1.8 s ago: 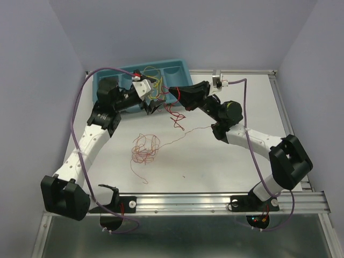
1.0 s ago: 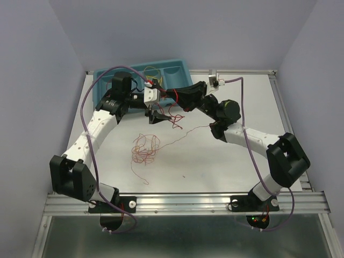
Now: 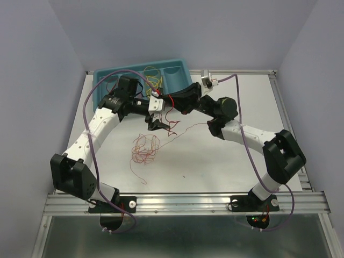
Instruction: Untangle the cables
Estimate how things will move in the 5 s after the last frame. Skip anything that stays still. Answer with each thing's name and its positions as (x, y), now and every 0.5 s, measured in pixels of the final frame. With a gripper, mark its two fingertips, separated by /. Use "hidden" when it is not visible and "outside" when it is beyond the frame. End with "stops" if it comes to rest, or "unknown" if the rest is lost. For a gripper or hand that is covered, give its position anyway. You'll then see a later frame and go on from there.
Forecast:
thick red cable: (170, 118) (168, 120) (166, 121) (165, 122) (168, 121) (165, 116) (162, 110) (118, 86) (115, 90) (112, 95) (112, 96)
red-and-white twisted cable: (166, 140) (166, 140) (166, 139) (166, 138) (166, 138) (167, 142) (168, 146) (169, 149) stops
robot's left gripper: (173, 107)/(171, 127) (170, 100)/(171, 121) (168, 91)/(171, 112) (167, 101)/(165, 122) (172, 114)/(166, 134) (175, 122)/(175, 123) (170, 111)/(170, 111) (125, 80)/(125, 80) (112, 74)/(112, 74) (110, 82)/(110, 82) (105, 88)/(113, 90)
robot's right gripper: (162, 96)/(162, 96) (159, 98)/(159, 98) (158, 100)/(158, 100) (159, 104)/(159, 104) (160, 103)/(160, 103) (161, 98)/(161, 98) (168, 103)/(173, 90) (178, 92)/(188, 82) stops

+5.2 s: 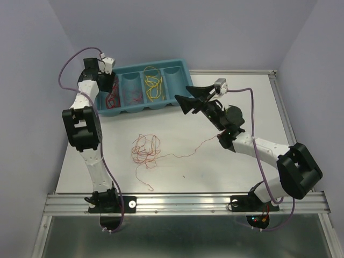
red-and-white twisted cable: (169, 149) (169, 148) (169, 148) (169, 148) (171, 142) (175, 125) (177, 109) (181, 107) (168, 94) (138, 73) (101, 66)
thin yellow-orange cable: (146, 153) (146, 153) (146, 153) (146, 153) (149, 148) (155, 135) (156, 123) (163, 122) (172, 115) (181, 105) (189, 111)
thin pinkish-red cable: (144, 157) (144, 157) (144, 157) (144, 157) (147, 152) (155, 139) (156, 129) (160, 130) (166, 129) (164, 129) (140, 139)
thin red cable: (145, 150) (145, 150) (145, 150) (145, 150) (148, 146) (156, 137) (156, 132) (162, 134) (168, 133) (168, 135) (152, 152)
robot's left gripper: (103, 86)/(112, 89) (140, 90)/(150, 106) (157, 129)/(158, 149) (167, 138)/(167, 156) (169, 154)/(169, 154) (169, 121)/(169, 121) (167, 84)/(167, 84) (173, 90)/(173, 90) (170, 88)/(170, 88) (102, 71)/(102, 71) (73, 75)/(73, 75)
robot's right gripper: (176, 94)/(186, 86) (174, 91)/(185, 85) (172, 90)/(183, 85) (172, 90)/(183, 85) (173, 90)/(184, 85) (176, 94)/(188, 88) (166, 125)/(172, 111) (169, 128)/(172, 116) (174, 114)/(174, 114) (209, 97)/(209, 97) (238, 92)/(238, 92)

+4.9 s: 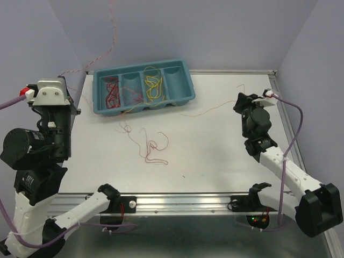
red-and-white twisted cable: (91, 62) (141, 80) (145, 84) (146, 86) (141, 84) (133, 82) (116, 75) (124, 76) (128, 77) (128, 81) (130, 85)
thin yellow-orange cable: (189, 110) (188, 112) (164, 136) (154, 144) (167, 137) (189, 125) (217, 110) (208, 111) (188, 85) (170, 82) (161, 85)
thin pinkish-red cable: (141, 139) (133, 139) (134, 142) (134, 143) (135, 142) (136, 140) (129, 142) (125, 140) (122, 141) stops
thin red cable: (154, 152) (144, 153) (143, 152) (142, 152) (143, 151) (143, 151) (142, 151) (136, 149) stops
robot's left gripper: (67, 74)/(67, 74) (105, 83)/(105, 83) (115, 88)/(115, 88) (121, 88)/(121, 88) (110, 86)/(110, 86) (93, 86)/(93, 86) (82, 88)/(82, 88) (97, 88)/(97, 88) (98, 91)/(98, 91) (94, 93)/(94, 93) (95, 94)/(95, 94)
robot's right gripper: (239, 93)/(239, 93) (226, 94)/(226, 94) (191, 125)/(197, 111) (165, 148)/(164, 133) (154, 154)/(153, 141) (149, 146)/(149, 146) (212, 106)/(212, 106) (208, 103)/(208, 103) (184, 63)/(184, 63) (157, 53)/(157, 53) (151, 74)/(151, 74)

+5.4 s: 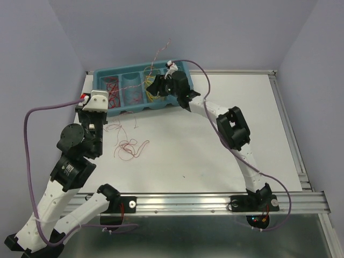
red-and-white twisted cable: (133, 88) (130, 84) (130, 84) (127, 80) (132, 74) (133, 72) (127, 71) (120, 70) (114, 69) (108, 72) (102, 76)
thin pinkish-red cable: (123, 142) (123, 142) (123, 142) (123, 142) (123, 142) (125, 140) (135, 132) (145, 123) (153, 114) (146, 106) (138, 98)
robot's left gripper: (97, 94)/(97, 94) (100, 94)/(100, 94) (101, 94)/(101, 94) (90, 83)/(90, 83) (96, 75)/(96, 75) (99, 72)/(99, 72) (58, 66)/(58, 66) (46, 73)/(46, 73) (79, 87)/(79, 87) (74, 98)/(74, 98) (63, 102)/(63, 102)
robot's right gripper: (147, 89)/(154, 88) (146, 87)/(160, 83) (147, 138)/(153, 127) (141, 135)/(144, 123) (135, 143)/(136, 130) (126, 134)/(127, 128) (156, 138)/(156, 138) (180, 127)/(180, 127) (161, 88)/(161, 88) (140, 44)/(140, 44) (126, 61)/(126, 61)

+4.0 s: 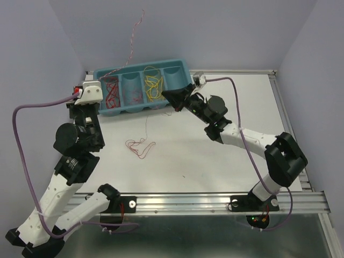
red-and-white twisted cable: (114, 68) (108, 72) (102, 75) (97, 79) (104, 54) (110, 36) (109, 44) (109, 52) (107, 80) (109, 87) (110, 87)
thin pinkish-red cable: (154, 115) (146, 107) (139, 98) (132, 92) (132, 95) stops
robot's left gripper: (78, 86)/(78, 86) (74, 97)/(74, 97) (63, 102)/(63, 102) (63, 101)/(63, 101) (62, 59)/(62, 59) (75, 40)/(75, 40) (77, 42)/(77, 42) (87, 56)/(87, 56) (91, 70)/(91, 70) (100, 95)/(100, 95) (106, 102)/(106, 102)
robot's right gripper: (163, 92)/(163, 92) (141, 46)/(141, 46) (126, 59)/(126, 59) (128, 69)/(128, 69) (127, 89)/(128, 88) (129, 91)/(138, 87) (135, 89)/(146, 85) (148, 97)/(158, 93) (155, 95)/(166, 92) (158, 95)/(168, 92) (158, 94)/(167, 92)

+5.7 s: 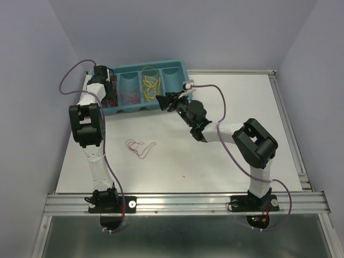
thin red cable: (140, 148) (140, 148) (140, 148) (140, 148) (141, 148) (140, 144) (125, 121) (111, 98) (108, 95) stops
robot's left gripper: (100, 100)/(109, 99) (93, 90)/(107, 89) (127, 108)/(140, 122) (141, 131)/(146, 148) (144, 140)/(148, 155) (146, 151)/(146, 151) (109, 83)/(109, 83) (113, 87)/(113, 87) (107, 88)/(107, 88) (98, 83)/(108, 82) (86, 87)/(106, 87)
robot's right gripper: (157, 95)/(166, 92) (154, 99)/(163, 95) (164, 96)/(177, 91) (190, 100)/(204, 95) (196, 100)/(211, 96) (196, 100)/(211, 96) (192, 103)/(207, 99) (191, 104)/(205, 100) (191, 104)/(206, 100) (191, 104)/(205, 100) (195, 105)/(211, 100)

